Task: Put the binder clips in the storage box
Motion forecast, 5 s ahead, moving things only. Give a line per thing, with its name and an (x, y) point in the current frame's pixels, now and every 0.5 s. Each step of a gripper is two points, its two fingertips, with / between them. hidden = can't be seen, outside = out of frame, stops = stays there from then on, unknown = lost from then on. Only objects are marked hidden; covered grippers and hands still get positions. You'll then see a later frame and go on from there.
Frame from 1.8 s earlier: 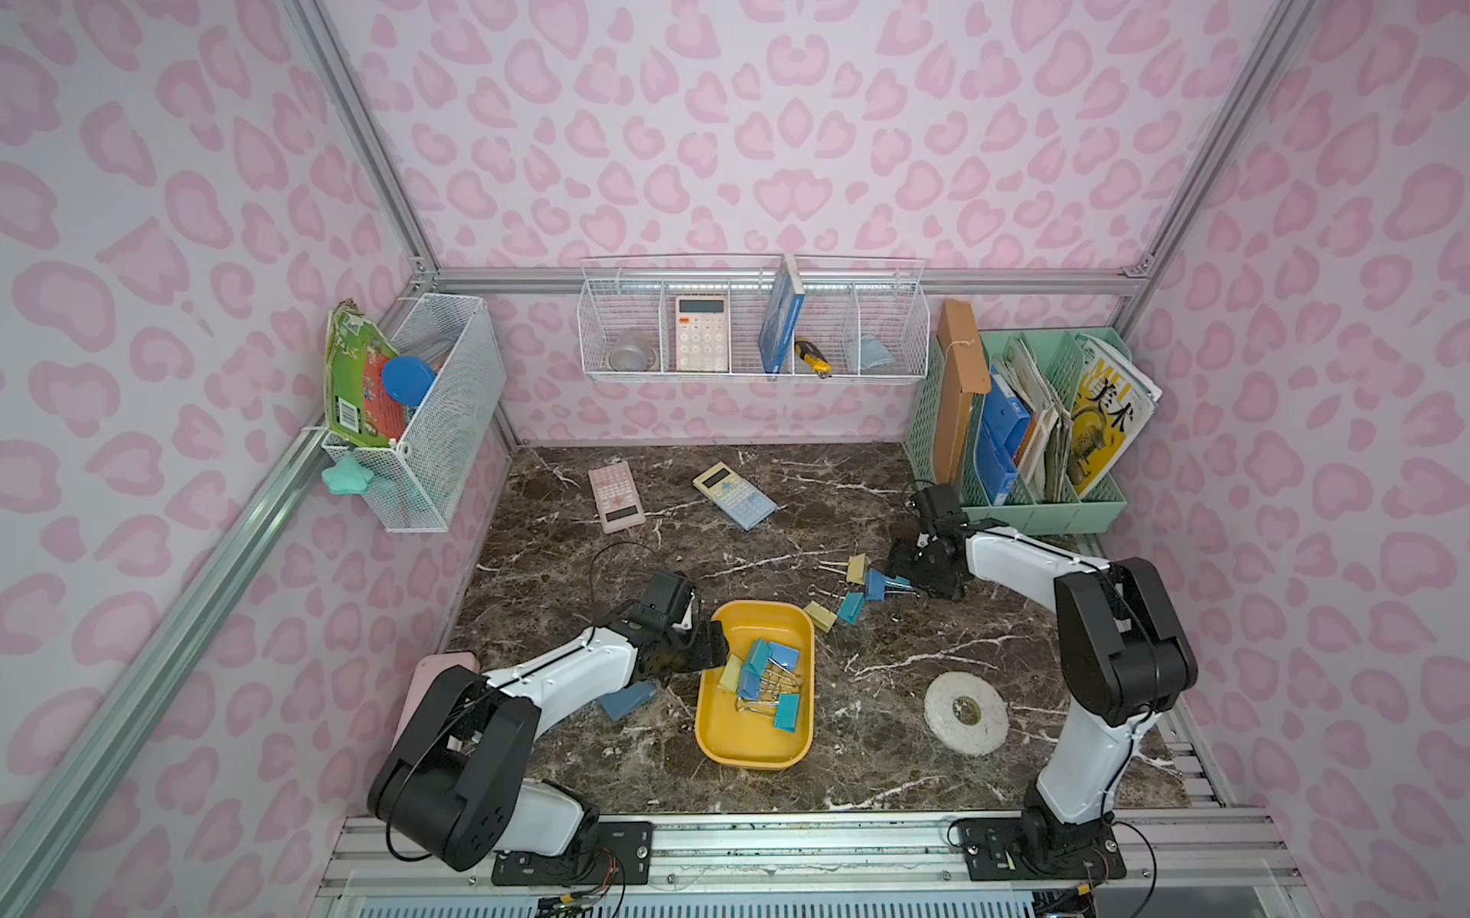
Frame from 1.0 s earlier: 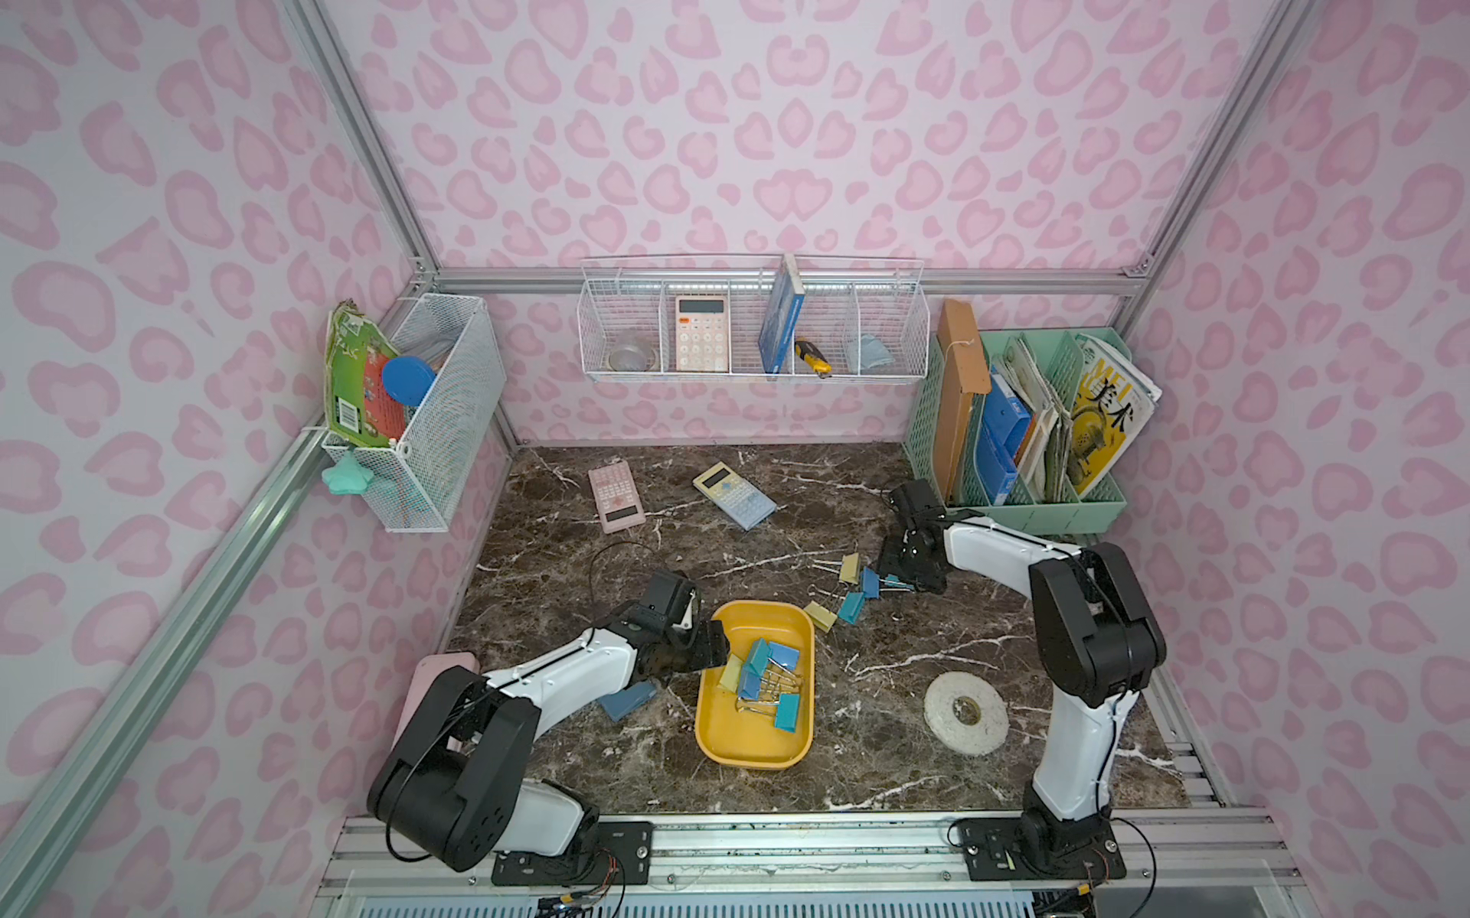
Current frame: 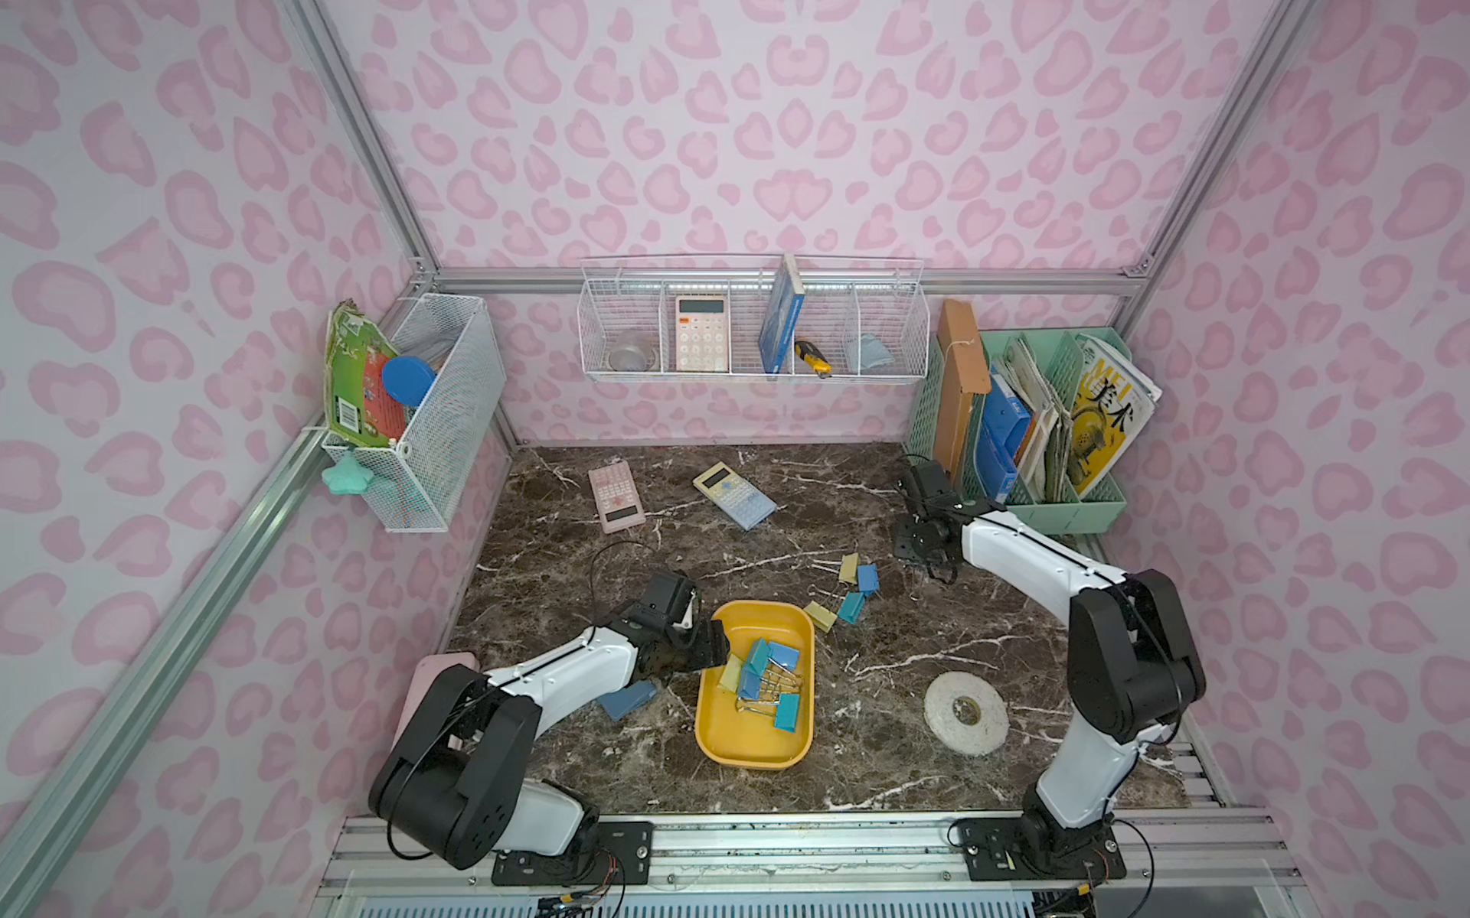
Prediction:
right gripper: (900, 551)/(910, 562) (831, 575)/(841, 587) (767, 623)/(777, 635) (744, 674)/(756, 685) (750, 680)/(762, 691) (751, 663)/(770, 675) (779, 638)/(805, 652) (851, 597)/(872, 613) (869, 599)/(892, 622) (884, 585)/(910, 610) (877, 588)/(903, 613)

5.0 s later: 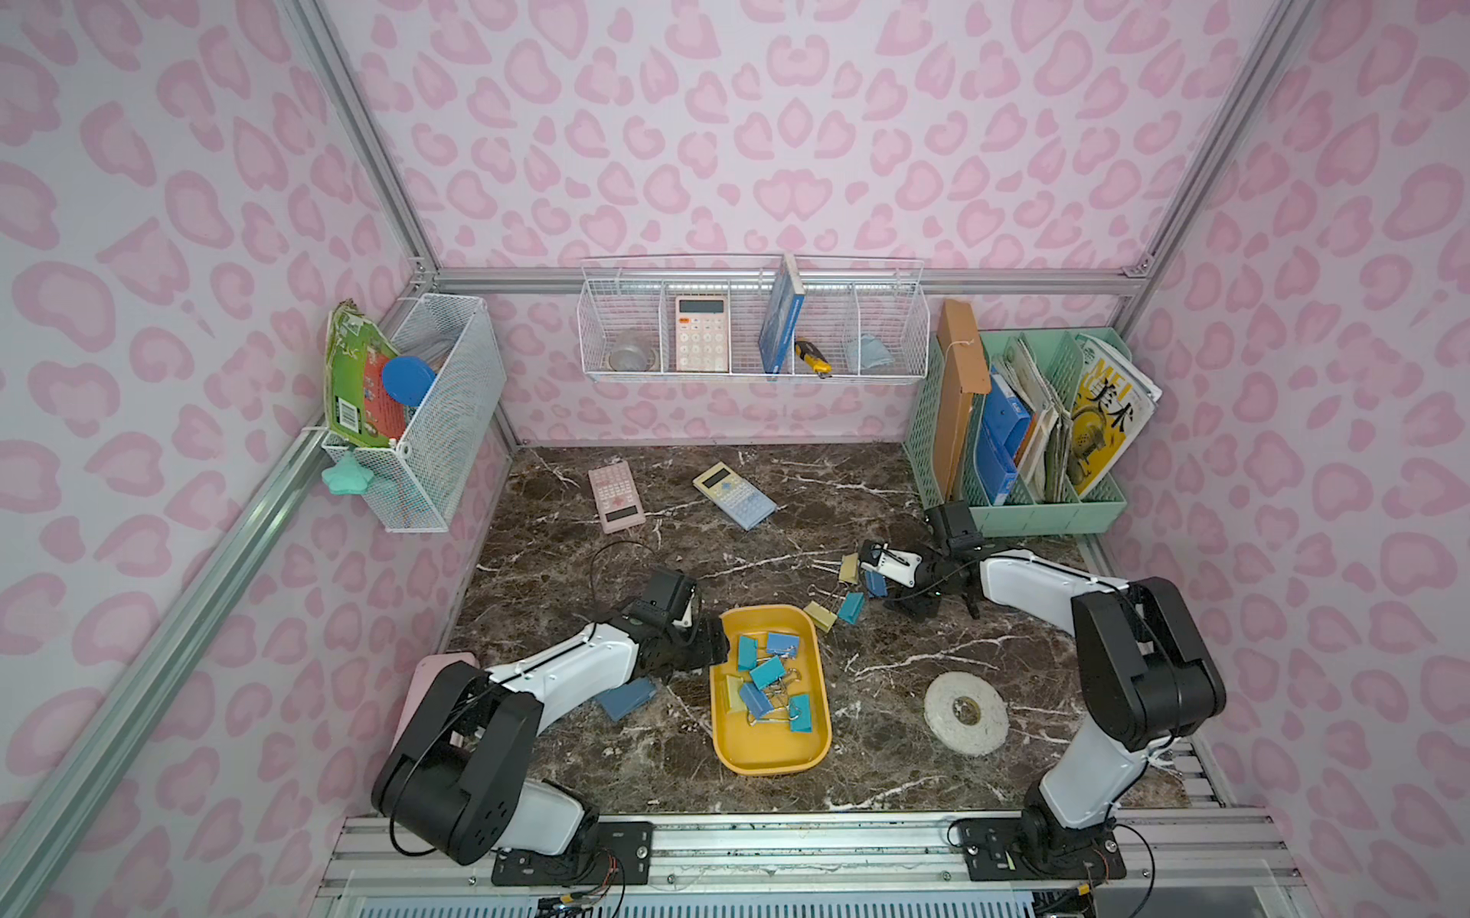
blue binder clip: (875, 581) (873, 581) (868, 576) (868, 576) hidden (834, 588) hidden hidden (744, 738) stops
right gripper: (877, 588)/(903, 613) (868, 581)/(889, 604) (864, 576)/(877, 592) (864, 578)/(873, 588) (873, 573)/(882, 582) (851, 580)/(860, 591) (799, 636)/(809, 648) (750, 710)/(762, 722) (744, 735)/(760, 747) (758, 712)/(782, 731) (812, 605)/(839, 635)

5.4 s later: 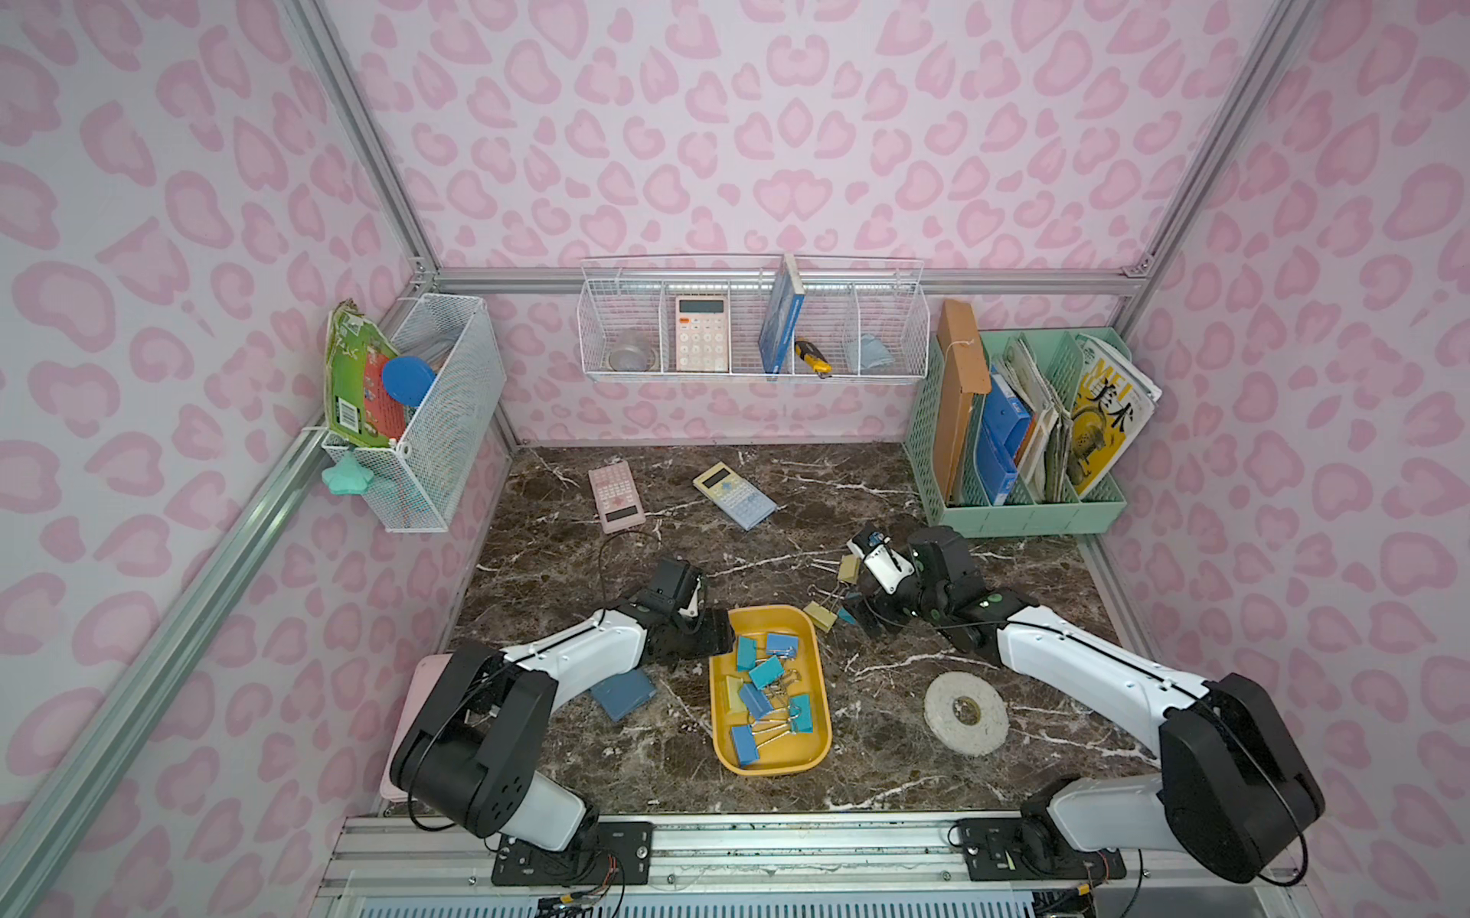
teal binder clip: (850, 608) (850, 608) (848, 608) (846, 603) (847, 588) (813, 622) (792, 689) (790, 724) (792, 743) stops
right gripper: (845, 604)/(871, 633) (843, 606)/(864, 636) (841, 610)/(857, 633) (841, 608)/(850, 619) (843, 593)/(852, 604) (813, 629)/(822, 640) (792, 696)/(801, 707) (795, 700)/(819, 724) (834, 648)/(854, 676) (826, 616)/(845, 641) (822, 603)/(839, 628)

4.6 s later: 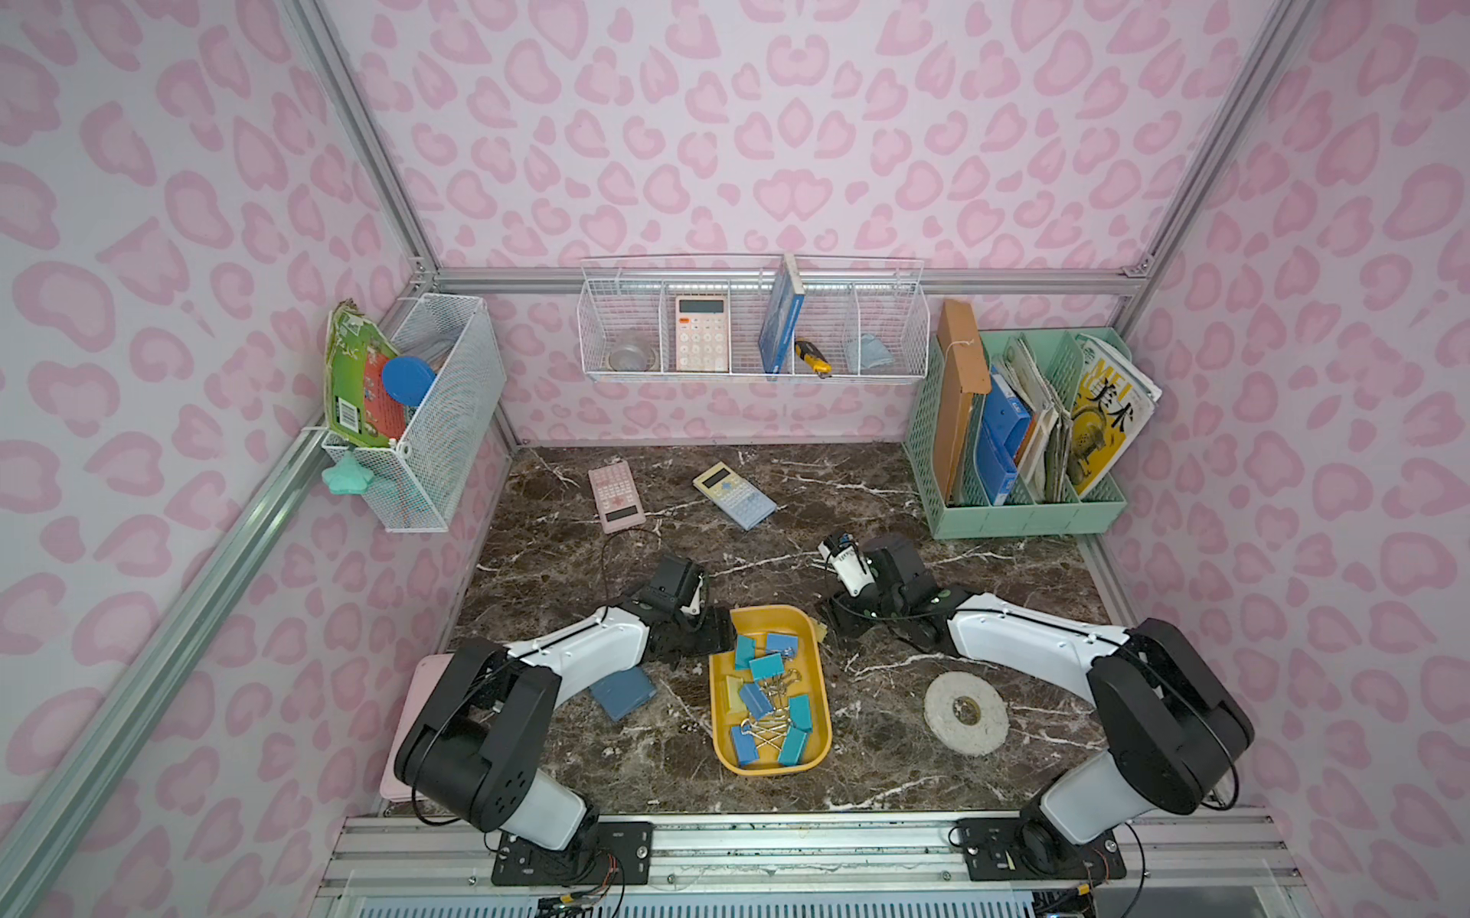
yellow storage box: (769, 688) (769, 688) (769, 688) (767, 688) (762, 681) (752, 664) (747, 652) stops
teal binder clip: (767, 668) (767, 668) (767, 668) (765, 668) (761, 659) (756, 642) (753, 629) (753, 626) (751, 623) stops
blue binder clip: (744, 744) (744, 744) (744, 744) (742, 744) (736, 734) (723, 710) (715, 692) stops
teal binder clip: (792, 746) (792, 746) (792, 746) (792, 746) (784, 736) (769, 719) (758, 706) (763, 702) stops
left gripper: (735, 633)/(724, 647) (735, 631)/(724, 645) (735, 631)/(724, 645) (735, 631)/(724, 645) (733, 619)/(722, 635) (727, 602)/(716, 618) (724, 590)/(712, 606) (724, 591)/(712, 607) (718, 597)/(707, 612) stops
right gripper: (822, 610)/(841, 636) (822, 601)/(838, 627) (819, 616)/(829, 642) (797, 613)/(813, 633) (795, 615)/(808, 635) (794, 606)/(805, 627) (799, 600)/(809, 624) (811, 601)/(819, 628) (811, 601)/(819, 629) (801, 601)/(810, 628) (794, 594)/(805, 620)

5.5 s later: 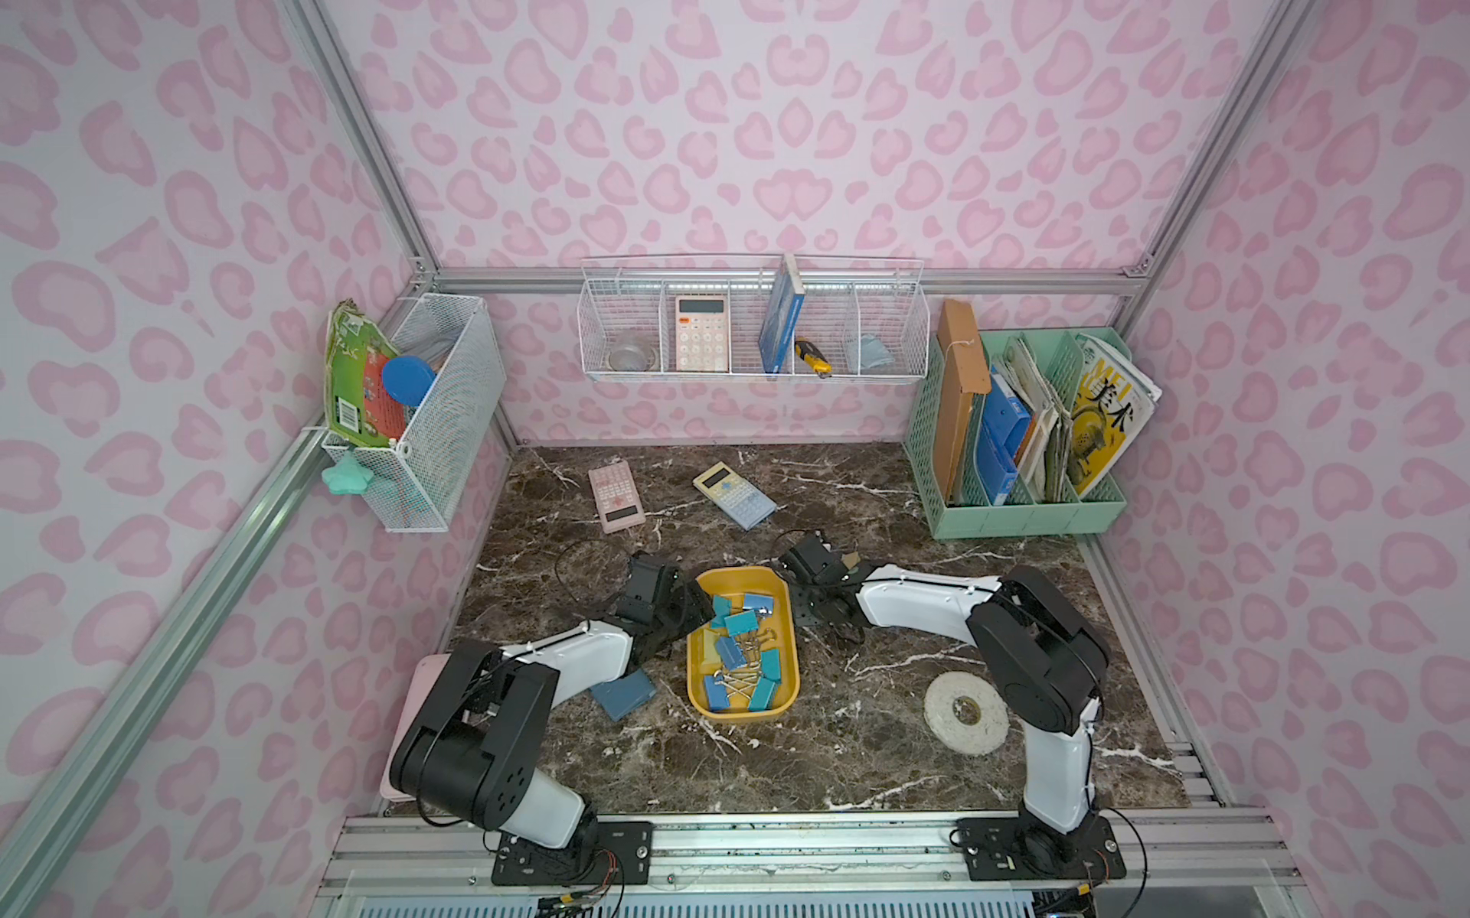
yellow binder clip: hidden hidden (850, 567) (850, 567) (850, 567) (850, 567) (849, 567) (848, 567) (847, 564) (846, 557) (791, 599)
right gripper: (790, 592)/(802, 610) (791, 596)/(800, 610) (780, 615)/(789, 628) (766, 645)/(779, 660) (827, 583)/(849, 609) (847, 575)/(872, 600) (844, 576)/(867, 601) (843, 571)/(859, 591) (843, 569)/(855, 581) (843, 562)/(855, 573) (788, 606)/(800, 618)

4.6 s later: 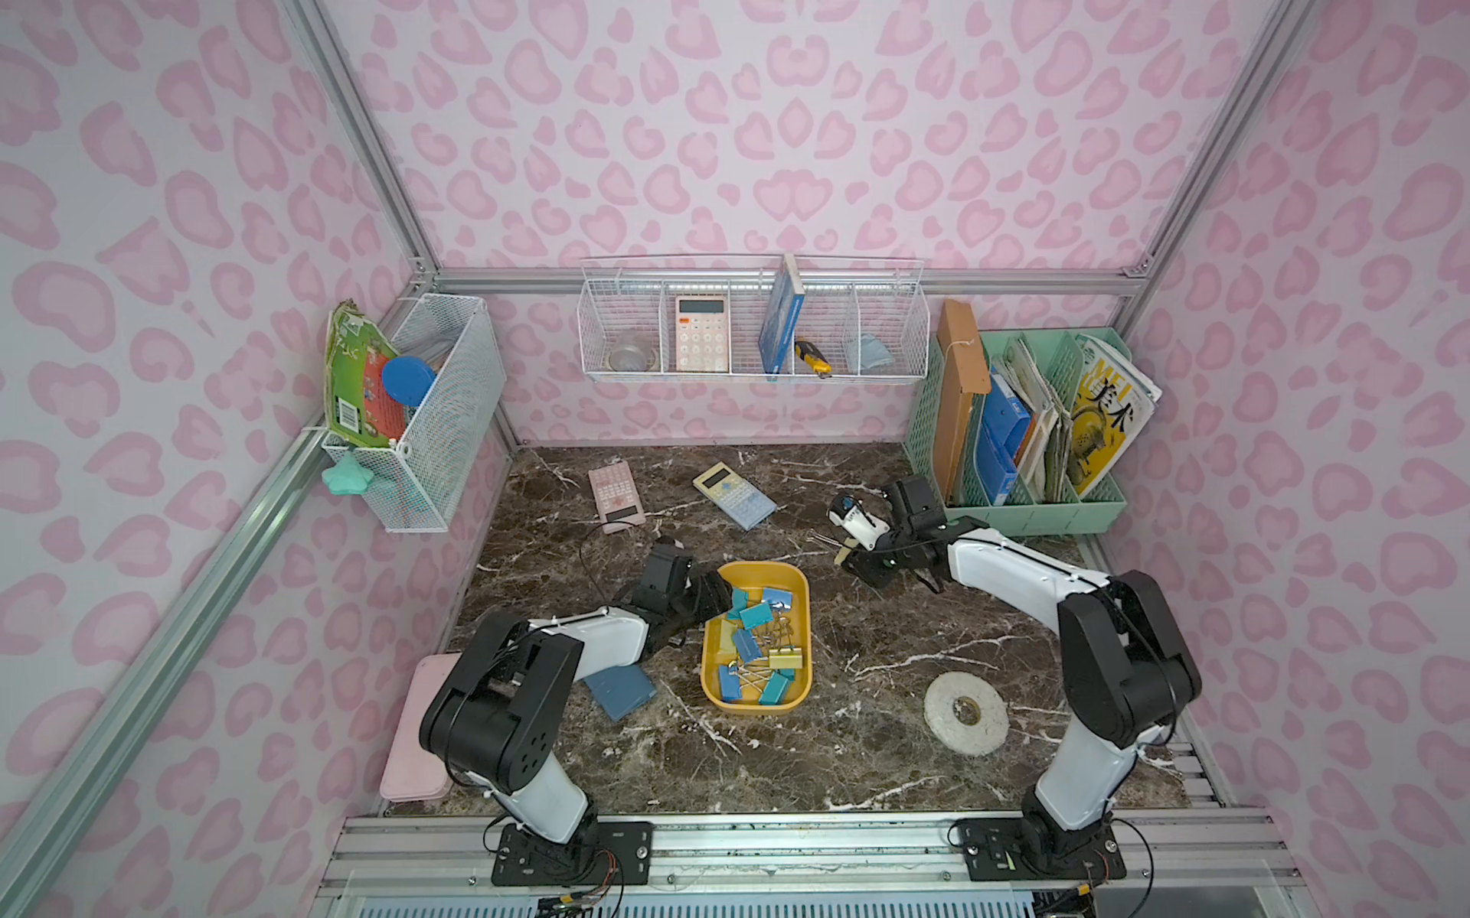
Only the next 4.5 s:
teal binder clip: (753, 615) (756, 615) (749, 614) (721, 609) stops
teal binder clip: (774, 686) (777, 686) (779, 680) (779, 656) stops
yellow binder clip: (783, 659) (786, 659) (788, 659) hidden (765, 631) stops
yellow binder clip: (845, 555) (782, 609) (768, 626) (758, 612) (749, 601) stops
left gripper: (733, 594)/(721, 610) (735, 596)/(724, 611) (727, 605)/(716, 619) (694, 618)/(684, 634) (690, 618)/(677, 631) (661, 600)/(641, 605) (632, 581)/(605, 579) (613, 577)/(540, 590) (611, 580)/(527, 602) (607, 566)/(525, 591)
right gripper: (843, 560)/(855, 571) (780, 616)/(792, 628) (768, 636)/(781, 652) (758, 622)/(780, 647) (759, 601)/(785, 623) (844, 590)/(871, 604) (929, 578)/(958, 586) (983, 582)/(1054, 590) (979, 594)/(1064, 600) (989, 565)/(1072, 576)

